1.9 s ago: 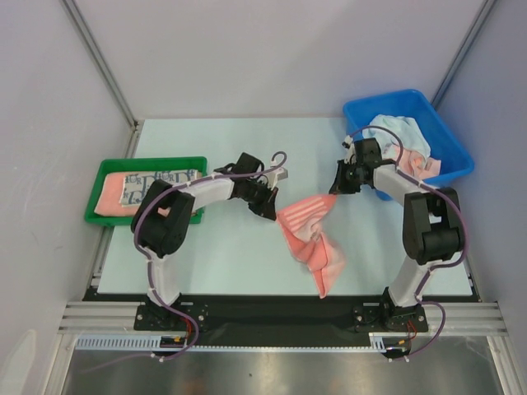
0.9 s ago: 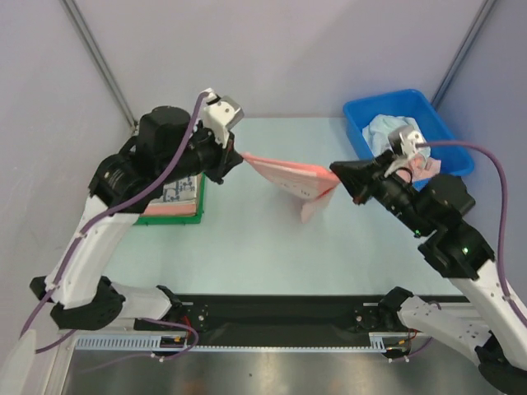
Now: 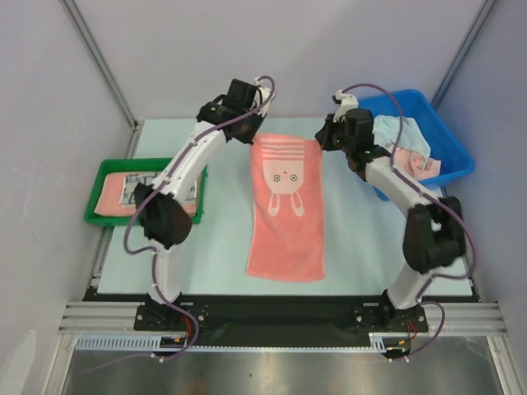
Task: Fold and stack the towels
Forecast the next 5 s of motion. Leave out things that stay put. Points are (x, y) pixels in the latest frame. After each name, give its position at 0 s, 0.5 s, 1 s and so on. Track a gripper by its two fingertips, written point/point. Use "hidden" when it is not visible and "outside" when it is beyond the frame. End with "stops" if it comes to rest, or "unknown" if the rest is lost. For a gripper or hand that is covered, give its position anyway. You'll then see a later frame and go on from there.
pink rabbit towel: (286, 210) (285, 202) (286, 215) (286, 221) stops
robot's left gripper: (249, 137)/(249, 137) (249, 148)/(249, 148) (251, 178)/(251, 178) (249, 212)/(249, 212) (242, 238)/(250, 242) (244, 234)/(255, 236) (244, 240)/(255, 240) (244, 239)/(254, 238) (247, 240)/(247, 240) (247, 236)/(247, 236) (249, 234)/(249, 234)
robot's right gripper: (318, 135)/(318, 135) (309, 140)/(309, 140) (316, 167)/(316, 167) (318, 197)/(318, 197) (323, 221)/(329, 221) (320, 227)/(324, 229) (315, 234)/(321, 237) (315, 238)/(321, 240) (318, 239)/(318, 239) (318, 234)/(318, 234) (319, 234)/(319, 234)

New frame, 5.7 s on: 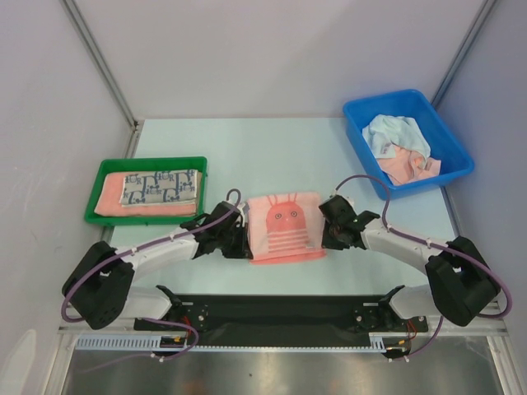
robot's left gripper: (252, 257)/(252, 257) (251, 253)/(251, 253) (251, 263)/(251, 263) (250, 257)/(250, 257) (249, 267)/(249, 267) (248, 267)/(248, 267) (241, 264)/(249, 265) (251, 220)/(259, 221) (249, 214)/(259, 214) (248, 197)/(258, 203) (246, 202)/(254, 206)
robot's right gripper: (325, 245)/(325, 245) (324, 243)/(324, 243) (325, 255)/(325, 255) (323, 249)/(323, 249) (324, 259)/(324, 259) (326, 262)/(326, 262) (324, 259)/(335, 261) (313, 214)/(315, 214) (313, 205)/(318, 205) (319, 194)/(325, 193) (315, 202)/(319, 201)

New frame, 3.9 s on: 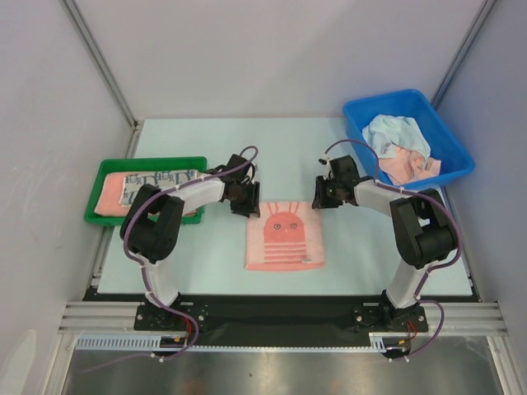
pink rabbit towel: (285, 235) (285, 235) (285, 235) (285, 235) (285, 225) (284, 224) (285, 232) (286, 235) stops
robot's left gripper: (249, 215)/(259, 215) (247, 194)/(259, 199) (246, 202)/(253, 206) (252, 206)/(252, 206) (250, 194)/(250, 194) (248, 198)/(248, 198) (248, 218)/(248, 218) (248, 232)/(248, 232) (249, 243)/(251, 245) (250, 239)/(256, 243) (249, 247)/(257, 249)
robot's right gripper: (313, 206)/(317, 206) (320, 192)/(327, 191) (315, 202)/(320, 201) (316, 203)/(316, 203) (320, 188)/(320, 188) (320, 197)/(320, 197) (323, 216)/(323, 216) (325, 226)/(325, 226) (327, 236)/(329, 236) (321, 229)/(326, 229) (320, 244)/(323, 244)

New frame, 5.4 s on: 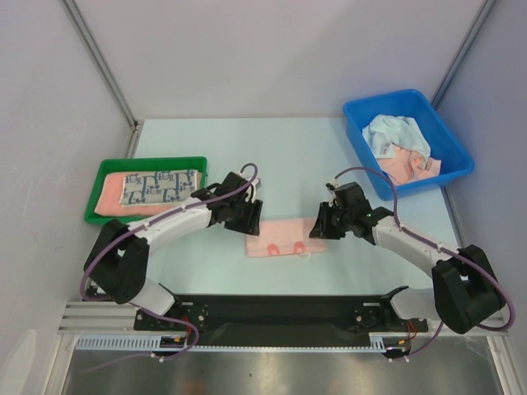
pink rabbit towel: (287, 237) (287, 237) (285, 237) (284, 236) (259, 219) (206, 188) (185, 182) (173, 184) (161, 186) stops
robot's left gripper: (245, 231)/(258, 234) (240, 240)/(254, 241) (250, 239)/(258, 239) (254, 238)/(254, 238) (228, 208)/(228, 208) (171, 173)/(171, 173) (149, 174)/(149, 174) (133, 179)/(133, 179) (114, 177)/(141, 176) (205, 166)/(231, 168) (233, 173)/(257, 179)
robot's right gripper: (310, 235)/(313, 236) (308, 251)/(311, 252) (317, 240)/(319, 240) (309, 226)/(321, 226) (309, 221)/(332, 222) (312, 218)/(335, 220) (310, 216)/(332, 219) (305, 214)/(327, 217) (306, 205)/(329, 208) (373, 119)/(396, 129) (377, 142)/(384, 145)

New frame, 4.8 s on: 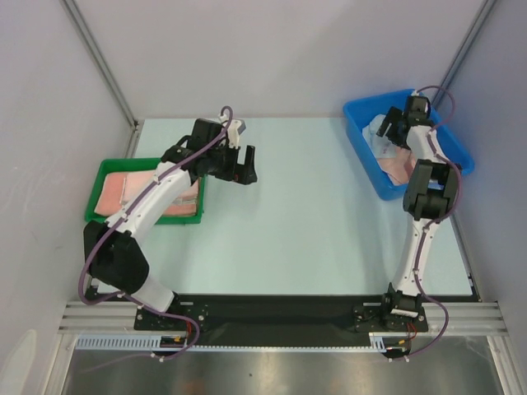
pale mint towel: (395, 137) (404, 117) (384, 133) (319, 212) (304, 235) (304, 235) (304, 235) (300, 236) (285, 243) stops
robot's left gripper: (231, 173)/(255, 179) (236, 172)/(259, 177) (244, 173)/(264, 176) (222, 183)/(245, 186) (241, 192)/(262, 195) (288, 169)/(305, 173) (294, 182)/(308, 187) (289, 197)/(289, 197) (246, 208)/(251, 208) (241, 204)/(253, 204) (248, 205)/(258, 204)
robot's right gripper: (379, 135)/(397, 144) (389, 125)/(389, 125) (401, 61)/(401, 61) (287, 242)/(287, 242) (289, 243)/(303, 238) (357, 207)/(365, 211) (359, 210)/(366, 215) (337, 209)/(337, 209) (317, 209)/(321, 210) (314, 200)/(320, 201) (311, 199)/(317, 200)

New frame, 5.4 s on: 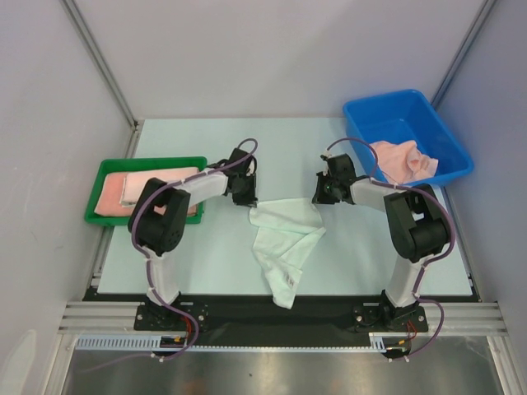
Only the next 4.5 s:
pale mint towel: (285, 243) (284, 180) (289, 139) (287, 190) (284, 211) (282, 195) (280, 200) (279, 214) stops
robot's left gripper: (255, 206)/(255, 206) (261, 132)/(261, 132) (250, 109)/(250, 109) (246, 135)/(246, 135) (248, 139)/(248, 139) (252, 122)/(252, 122) (250, 152)/(250, 152) (247, 186)/(247, 186) (246, 211)/(246, 211) (247, 221)/(249, 222)
robot's right gripper: (313, 201)/(313, 201) (322, 132)/(322, 132) (337, 106)/(337, 106) (374, 143)/(374, 143) (330, 136)/(330, 136) (319, 123)/(319, 123) (320, 156)/(320, 156) (318, 190)/(318, 190) (318, 214)/(318, 214) (318, 225)/(318, 225)

